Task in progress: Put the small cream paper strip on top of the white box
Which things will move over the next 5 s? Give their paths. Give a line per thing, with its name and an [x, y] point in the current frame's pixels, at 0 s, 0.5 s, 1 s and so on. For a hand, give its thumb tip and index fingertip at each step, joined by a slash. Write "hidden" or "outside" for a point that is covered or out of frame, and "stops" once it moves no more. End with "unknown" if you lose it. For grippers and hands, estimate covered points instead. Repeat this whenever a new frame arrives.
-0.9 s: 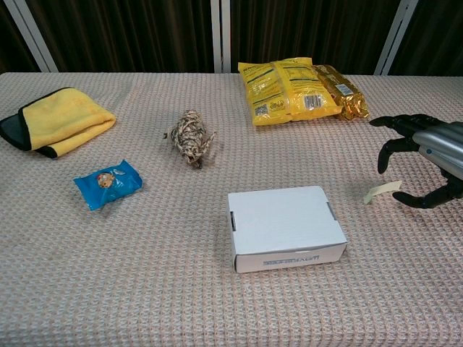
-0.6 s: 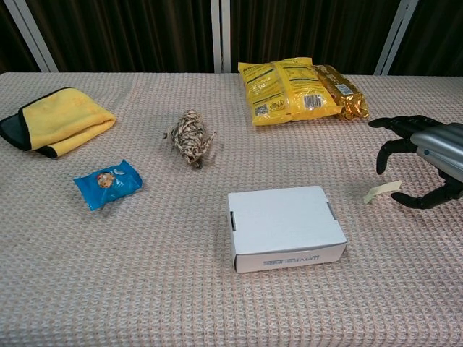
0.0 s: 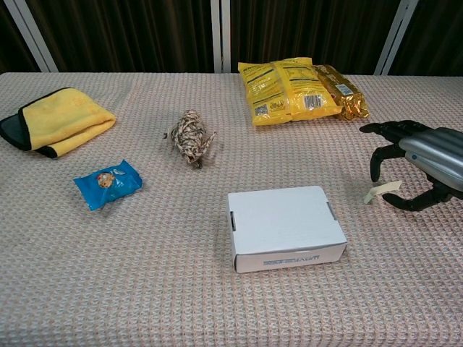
small cream paper strip: [382, 190] [382, 190] [382, 190] [382, 189] [382, 177] [360, 154] [331, 194] [317, 208] [312, 211] [305, 214] [299, 213]
black and silver robot hand: [383, 196]/[375, 180] [381, 194]/[376, 184] [380, 194]/[378, 186] [381, 190]/[381, 184] [382, 178]/[382, 173] [361, 155]/[360, 149] [333, 194]/[331, 189] [318, 207]/[316, 203] [313, 211]/[311, 206] [306, 214]/[303, 209] [302, 215]/[292, 208]

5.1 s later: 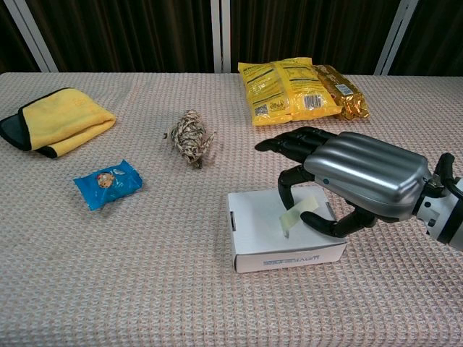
black and silver robot hand: [302, 215]/[290, 208] [304, 211]/[268, 180] [334, 179]/[302, 206] [315, 194]/[285, 221] [306, 204]/[280, 229] [303, 205]/[276, 231] [304, 207]/[276, 233] [298, 207]/[272, 233] [294, 202]/[268, 228] [302, 194]/[274, 220] [307, 199]/[281, 225]

